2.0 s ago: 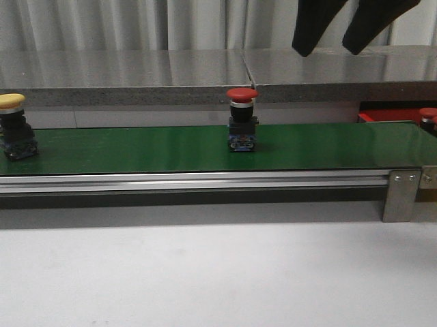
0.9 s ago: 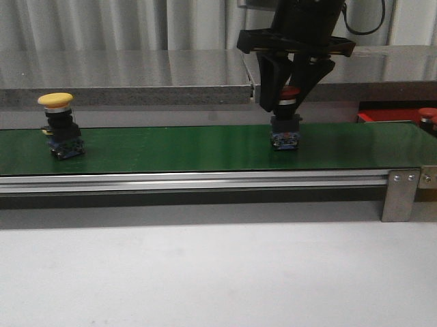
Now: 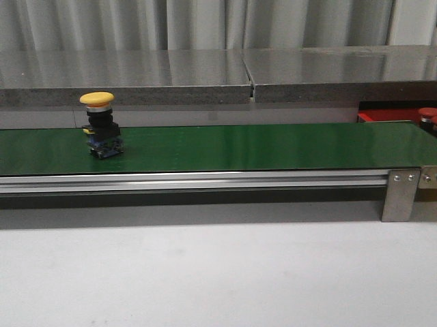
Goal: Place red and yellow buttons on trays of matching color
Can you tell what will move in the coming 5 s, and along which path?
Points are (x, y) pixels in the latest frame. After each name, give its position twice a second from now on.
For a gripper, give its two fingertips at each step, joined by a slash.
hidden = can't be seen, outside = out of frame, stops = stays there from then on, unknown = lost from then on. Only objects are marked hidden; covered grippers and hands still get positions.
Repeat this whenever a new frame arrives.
yellow push button: (102, 125) (124, 125) (146, 125) (168, 124) (189, 124) (210, 123) (232, 123) (254, 123) (276, 122) (299, 122) (319, 120)
right gripper: outside outside outside outside outside outside outside (400, 14)/(436, 12) (349, 29)/(394, 28) (301, 75)/(350, 74) (301, 105)/(334, 104)

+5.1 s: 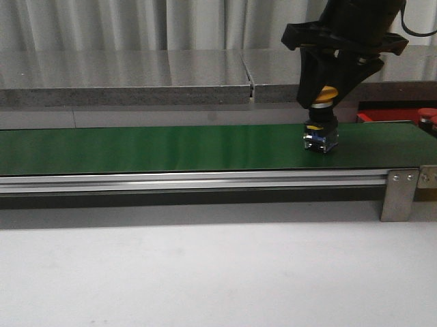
yellow push button: (322, 120) (358, 81) hidden hidden hidden hidden hidden hidden hidden hidden hidden
right gripper: (305, 108)/(332, 106) (340, 66)/(369, 67) outside outside outside outside outside outside outside outside outside

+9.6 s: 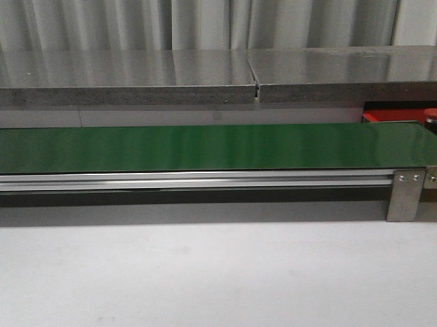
red push button: hidden hidden hidden hidden hidden hidden hidden (3, 125) (26, 124) (47, 123) (69, 122)

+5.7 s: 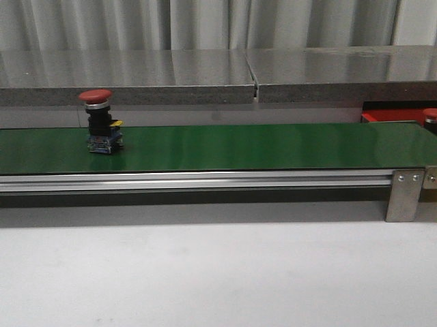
red push button: (101, 122) (123, 122) (145, 121) (167, 121) (191, 121) (214, 120) (237, 120) (256, 120) (274, 119) (339, 78) (385, 47)
yellow push button: hidden hidden hidden (1, 131) (8, 126) (27, 124) (48, 124) (70, 123) (91, 123) (112, 123) (134, 122)
right gripper: outside outside outside outside outside outside (284, 56)/(337, 49) (253, 91)/(296, 83) (259, 109)/(286, 101) (322, 68)/(348, 64) (369, 35)/(395, 34)

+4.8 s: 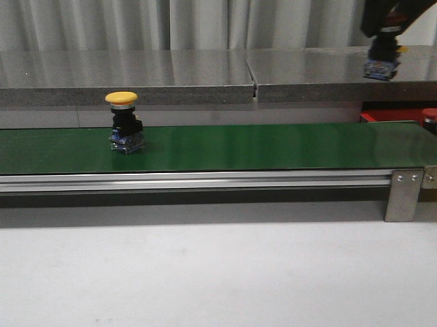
yellow push button: (125, 123) (147, 122) (168, 122) (189, 121) (210, 121) (229, 121) (251, 120) (274, 120) (297, 119) (317, 119) (324, 100)
right gripper: (369, 35)/(395, 34) outside outside outside outside outside outside (399, 48)/(436, 42) (336, 68)/(384, 62) (313, 104)/(355, 94) (310, 95)/(337, 89)

